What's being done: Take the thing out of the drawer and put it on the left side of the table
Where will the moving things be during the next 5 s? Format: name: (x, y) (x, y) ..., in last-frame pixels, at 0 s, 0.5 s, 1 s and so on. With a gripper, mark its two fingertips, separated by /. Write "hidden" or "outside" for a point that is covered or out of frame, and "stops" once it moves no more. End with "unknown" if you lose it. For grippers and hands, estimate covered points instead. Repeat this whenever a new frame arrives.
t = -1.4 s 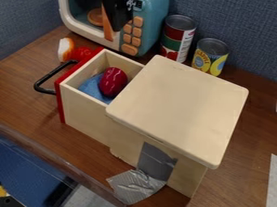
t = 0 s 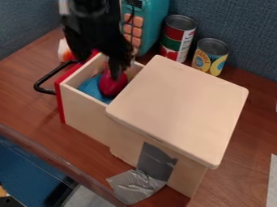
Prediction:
dark red toy fruit: (113, 82) (112, 83) (111, 84) (110, 82) (111, 80) (113, 78) (113, 78) (113, 78) (113, 76) (110, 78) (108, 74)
wooden drawer with red front: (104, 98) (103, 98) (103, 97) (102, 96) (102, 96) (102, 96) (102, 96) (102, 96) (102, 96) (97, 94) (95, 92)
blue cloth: (103, 90) (102, 90) (102, 90) (101, 90) (101, 90) (101, 89) (101, 89) (101, 89) (101, 89) (98, 88) (96, 88)
black robot gripper: (81, 61)/(115, 80) (82, 73)/(113, 88) (84, 81)/(113, 94) (88, 85)/(115, 95) (93, 87)/(108, 93) (101, 76)/(110, 80) (97, 73)/(117, 82) (92, 73)/(123, 87) (97, 64)/(125, 83) (92, 75)/(116, 91) (92, 81)/(112, 92)

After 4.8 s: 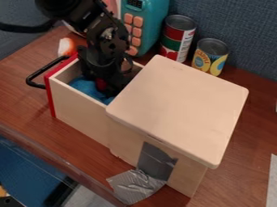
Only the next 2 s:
dark red toy fruit: (108, 80) (103, 63) (78, 31) (36, 30) (11, 38)
black robot gripper: (89, 82)/(110, 96) (88, 72)/(109, 82) (60, 37)/(87, 48) (20, 38)/(48, 47) (0, 46)/(24, 53)

